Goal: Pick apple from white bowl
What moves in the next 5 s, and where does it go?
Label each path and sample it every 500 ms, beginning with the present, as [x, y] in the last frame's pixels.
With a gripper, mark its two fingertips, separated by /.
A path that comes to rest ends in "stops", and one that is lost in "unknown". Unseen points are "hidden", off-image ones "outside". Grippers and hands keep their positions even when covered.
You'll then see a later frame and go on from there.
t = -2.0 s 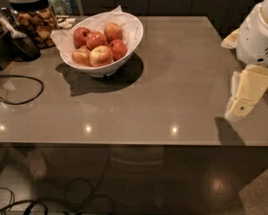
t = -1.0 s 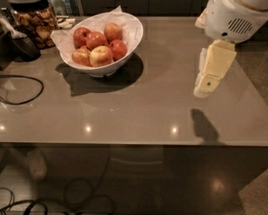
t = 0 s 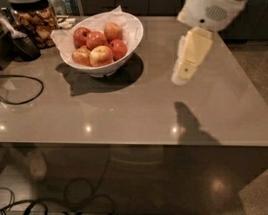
robot gripper: [178, 82]/[178, 19] [164, 73]/[165, 14] [149, 64]/[152, 10] [129, 55]/[132, 9] [116, 49]/[120, 9] [109, 49]/[113, 15] [107, 53]/[110, 24] [106, 56]/[108, 29] [104, 55]/[107, 31] [103, 55]/[106, 32] [101, 55]/[104, 33]

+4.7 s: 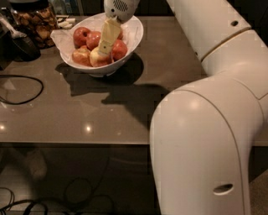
yellow-red apple: [102, 57] [102, 57] [102, 57] [102, 57] [102, 57] [102, 57] [102, 57] [102, 57] [102, 57] [101, 56] [99, 52]
robot gripper: [103, 55]/[106, 32] [101, 56]/[104, 33] [100, 57]/[103, 34] [99, 58]/[102, 36] [98, 60]/[102, 38] [98, 61]/[102, 40] [97, 63]/[101, 43] [98, 64]/[102, 46] [98, 64]/[102, 48] [98, 63]/[101, 47] [95, 59]/[99, 42]

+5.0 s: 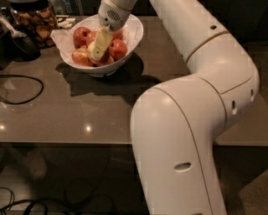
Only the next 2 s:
yellow-red apple: [99, 52] [96, 46] [93, 39] [88, 35] [75, 27]
robot gripper: [95, 59]/[99, 42] [93, 53]/[97, 37] [91, 47]/[95, 31] [86, 43]/[89, 26] [75, 37]/[78, 19]

